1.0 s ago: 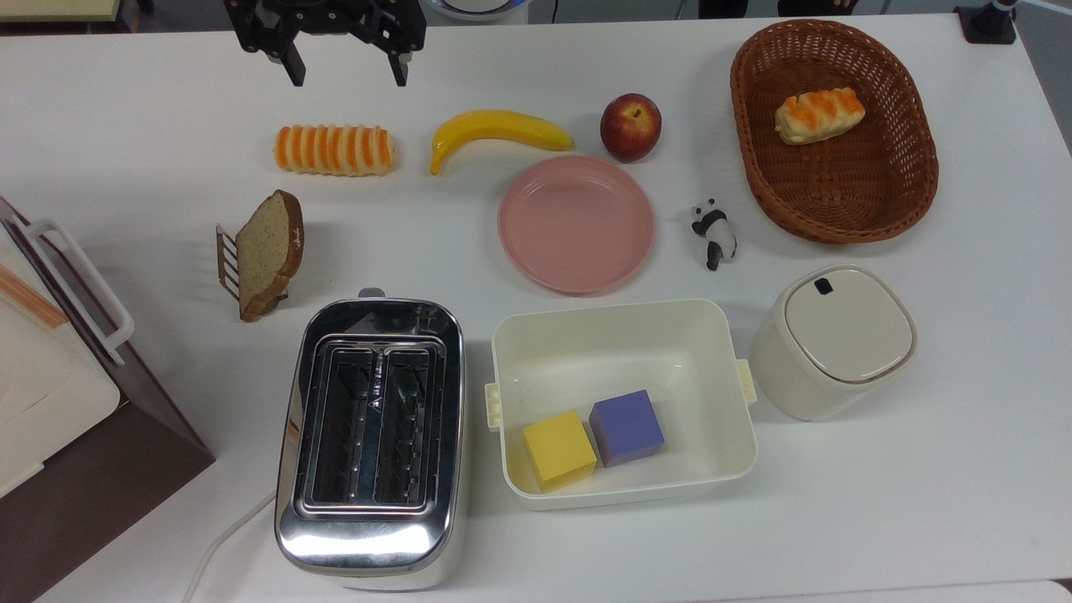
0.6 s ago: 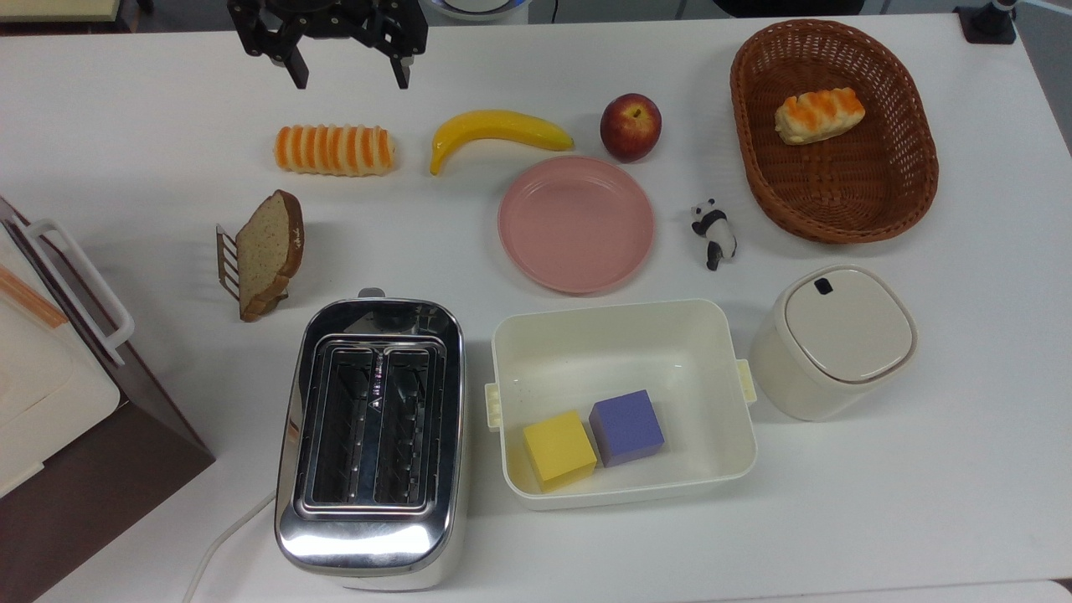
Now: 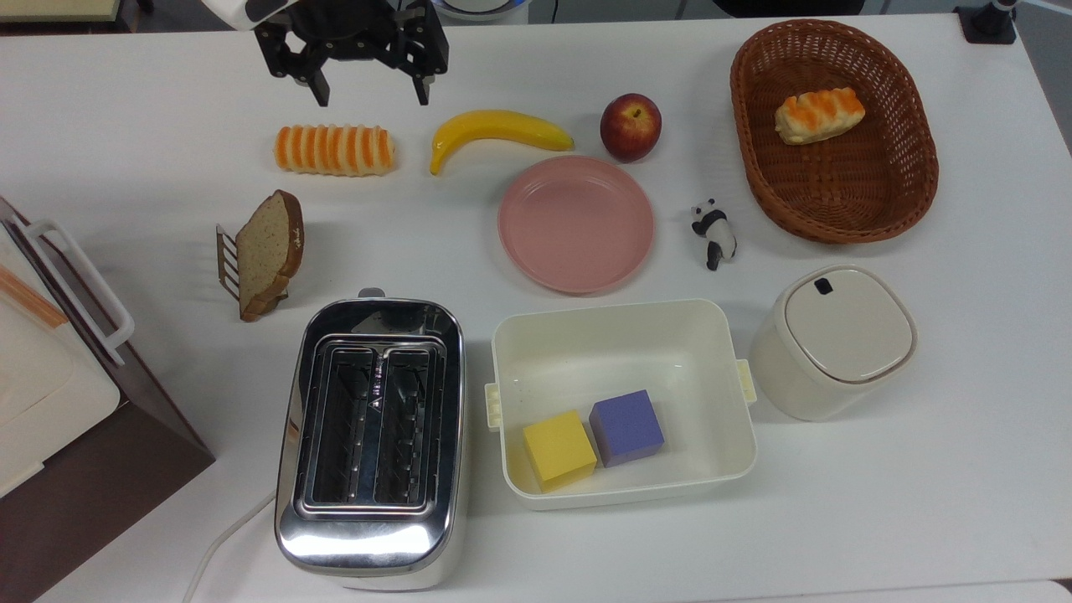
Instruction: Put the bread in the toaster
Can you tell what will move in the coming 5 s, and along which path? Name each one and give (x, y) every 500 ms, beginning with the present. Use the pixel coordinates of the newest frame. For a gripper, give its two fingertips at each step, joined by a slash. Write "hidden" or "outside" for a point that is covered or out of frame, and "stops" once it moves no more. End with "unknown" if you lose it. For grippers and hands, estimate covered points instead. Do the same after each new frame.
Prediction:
slice of brown bread: (268, 255) (268, 255) (268, 255) (268, 255) (266, 256) (258, 255) (221, 237) (243, 265) (315, 352) (339, 374) (342, 428)
gripper: (329, 97)/(420, 96) (295, 138)/(385, 139) (255, 202)/(340, 205) (261, 224)/(331, 224) (274, 232)/(299, 232) (266, 226)/(275, 227) (222, 183)/(232, 185) (242, 199)/(253, 200) (327, 295)/(338, 296) (346, 312)/(356, 314) (312, 307)/(377, 317)

